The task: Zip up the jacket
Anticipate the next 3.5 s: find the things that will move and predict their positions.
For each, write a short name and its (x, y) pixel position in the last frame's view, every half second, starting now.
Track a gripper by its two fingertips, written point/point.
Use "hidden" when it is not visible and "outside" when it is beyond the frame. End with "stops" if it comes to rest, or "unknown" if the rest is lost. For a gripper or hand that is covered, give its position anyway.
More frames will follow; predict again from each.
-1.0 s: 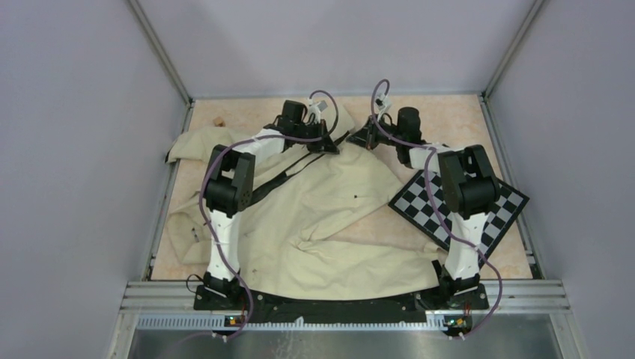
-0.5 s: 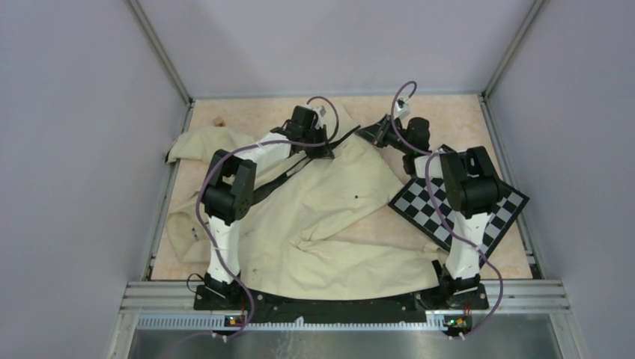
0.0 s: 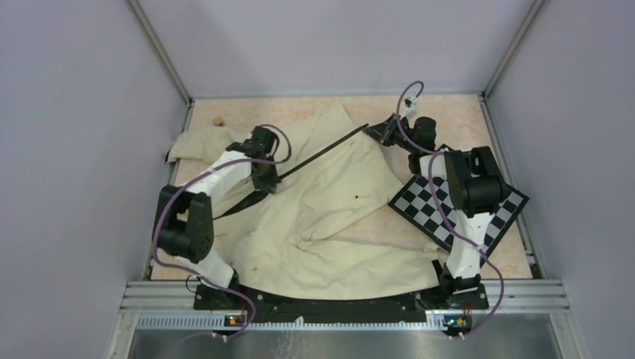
robot's left gripper: (273, 191)/(273, 191) (212, 201)/(212, 201) (218, 211)/(218, 211) (231, 213)/(231, 213) (203, 226)/(203, 226) (178, 230)/(182, 220) (183, 188)/(207, 167) (251, 143)/(274, 152)
robot's right gripper: (365, 130)/(365, 130) (364, 133)/(364, 133) (364, 134)/(364, 134) (372, 126)/(372, 126) (376, 132)/(376, 132) (378, 128)/(385, 129) (374, 123)/(394, 122) (404, 135)/(431, 128)

